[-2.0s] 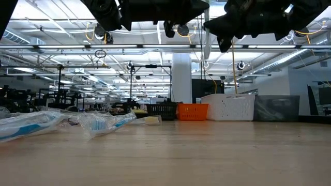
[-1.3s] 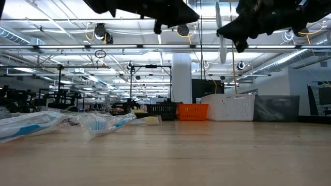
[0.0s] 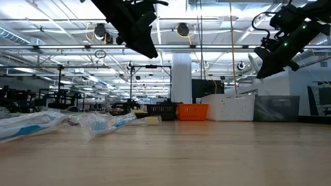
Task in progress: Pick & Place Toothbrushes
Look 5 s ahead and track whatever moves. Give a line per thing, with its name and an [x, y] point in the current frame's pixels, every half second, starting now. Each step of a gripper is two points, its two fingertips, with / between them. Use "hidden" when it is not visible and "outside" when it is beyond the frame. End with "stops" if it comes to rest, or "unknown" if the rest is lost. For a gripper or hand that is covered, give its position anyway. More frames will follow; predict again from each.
wrapped pale toothbrush: [259, 74] [260, 77] [260, 83] [260, 88] hidden hidden hidden hidden hidden hidden hidden
wrapped white and purple toothbrush: [101, 117] [101, 117] [101, 117] [101, 117] [101, 117] [101, 117] [101, 117] [101, 117] [101, 117] [103, 115] [114, 102]
robot's left gripper: [153, 57]/[157, 57] [153, 57]/[157, 56] [153, 57]/[157, 56] [153, 57]/[157, 56] [153, 57]/[157, 56] [135, 70]/[138, 70] [113, 85]/[112, 88] [106, 103]/[103, 107] [105, 112]/[101, 116] [102, 124]/[100, 126] [108, 105]/[108, 105]
robot's right gripper: [259, 77]/[259, 77] [261, 82]/[261, 82] [260, 89]/[261, 89] [261, 94]/[263, 94] [259, 93]/[264, 94] [240, 63]/[241, 68] [236, 43]/[234, 51] [236, 35]/[233, 44] [235, 33]/[231, 42] [235, 33]/[232, 42] [234, 35]/[231, 44]

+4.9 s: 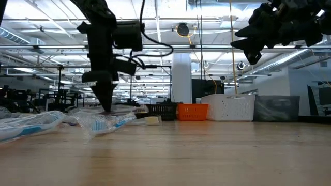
wrapped white and purple toothbrush: [106, 110] [148, 71] [174, 39] [185, 33] [193, 34] [200, 34] [202, 37] [208, 46] [219, 66] [227, 79] [228, 85]
robot's left gripper: [105, 111]/[105, 111] [150, 69]/[150, 69] [177, 33]/[177, 33] [192, 33]/[192, 33] [197, 30]/[197, 30] [199, 33]/[199, 33] [199, 34]/[199, 33] [186, 40]/[190, 33] [185, 40]/[190, 33] [186, 40]/[190, 33] [179, 49]/[185, 45]
robot's right gripper: [235, 34]/[231, 43] [223, 35]/[220, 43] [211, 17]/[208, 25] [209, 13]/[207, 21] [205, 18]/[204, 25] [198, 20]/[197, 24] [197, 25]/[197, 25] [203, 34]/[203, 35] [216, 59]/[217, 60] [224, 74]/[224, 74] [222, 81]/[224, 82]

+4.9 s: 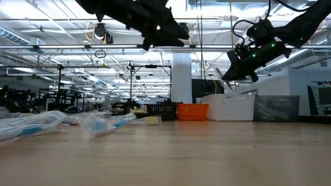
wrapped white toothbrush: [79, 117] [79, 117] [79, 117] [79, 116] [77, 115] [77, 114] [77, 114] [83, 106] [107, 84] [143, 57] [164, 38]
robot's left gripper: [183, 45]/[188, 39] [170, 57]/[176, 54] [123, 79]/[130, 80] [91, 102]/[97, 105] [92, 111]/[98, 113] [91, 113]/[97, 116] [93, 114]/[93, 114] [97, 108]/[97, 108] [125, 78]/[125, 78] [154, 42]/[154, 42] [170, 25]/[170, 25]
robot's right gripper: [223, 80]/[224, 81] [222, 80]/[225, 82] [219, 79]/[222, 81] [216, 76]/[218, 79] [215, 75]/[217, 78] [215, 75]/[217, 78] [215, 75]/[217, 78] [215, 75]/[217, 78] [213, 74]/[215, 76] [205, 57]/[205, 61] [199, 30]/[198, 36]

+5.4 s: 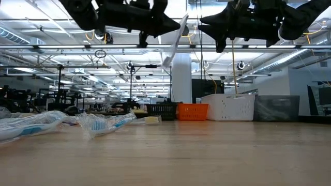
wrapped white toothbrush: [175, 41] [186, 41] [192, 41] [193, 43] [199, 52] [216, 72] [231, 84] [234, 87] [230, 91] hidden hidden
robot's left gripper: [181, 25]/[181, 25] [198, 22]/[198, 22] [199, 25]/[199, 25] [199, 25]/[199, 25] [186, 33]/[191, 29] [155, 51]/[160, 48] [154, 53]/[158, 51] [153, 55]/[157, 52] [149, 58]/[154, 55] [141, 62]/[146, 61] [106, 79]/[113, 80]
robot's right gripper: [199, 21]/[198, 27] [199, 20]/[198, 26] [199, 17]/[198, 23] [198, 23]/[198, 24] [202, 33]/[202, 34] [218, 57]/[218, 57] [230, 74]/[230, 74] [230, 75]/[233, 77] [227, 70]/[231, 74] [223, 68]/[227, 72] [220, 70]/[223, 74]

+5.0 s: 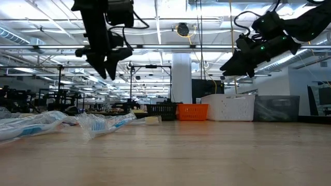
wrapped white and purple toothbrush: [81, 120] [81, 120] [81, 120] [81, 120] [81, 120] [81, 119] [109, 92] [145, 46] [169, 27] [186, 27] [201, 26]
robot's left gripper: [106, 79]/[113, 80] [79, 102]/[88, 103] [79, 112]/[89, 112] [80, 112]/[90, 112] [75, 121]/[86, 121] [81, 122]/[82, 122] [102, 98]/[102, 98] [147, 47]/[147, 47] [168, 32]/[168, 31] [194, 32]/[195, 32] [206, 33]/[206, 33]
robot's right gripper: [220, 70]/[223, 74] [218, 67]/[220, 73] [218, 67]/[219, 72] [218, 67]/[219, 72] [218, 67]/[219, 72] [218, 67]/[220, 72] [218, 67]/[219, 72] [211, 47]/[211, 55] [208, 24]/[206, 34] [207, 24]/[206, 34] [208, 16]/[205, 27]

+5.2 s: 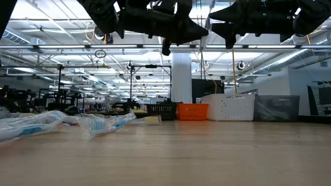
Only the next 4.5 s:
wrapped white and purple toothbrush: [207, 26] [208, 28] [208, 30] [210, 35] [217, 55] [224, 75] [227, 84] hidden hidden hidden
robot's left gripper: [207, 34]/[207, 34] [206, 35]/[207, 34] [203, 39]/[210, 32] [177, 37]/[183, 30] [158, 40]/[163, 32] [146, 51]/[151, 44] [136, 59]/[141, 53] [125, 64]/[130, 59] [112, 74]/[113, 73] [102, 108]/[100, 114]
robot's right gripper: [208, 17]/[205, 26] [207, 17]/[207, 17] [207, 19]/[207, 19] [212, 32]/[212, 32] [221, 60]/[221, 60] [226, 77]/[226, 77] [230, 83]/[230, 83] [230, 84]/[232, 84] [217, 73]/[219, 75] [211, 62]/[212, 66]

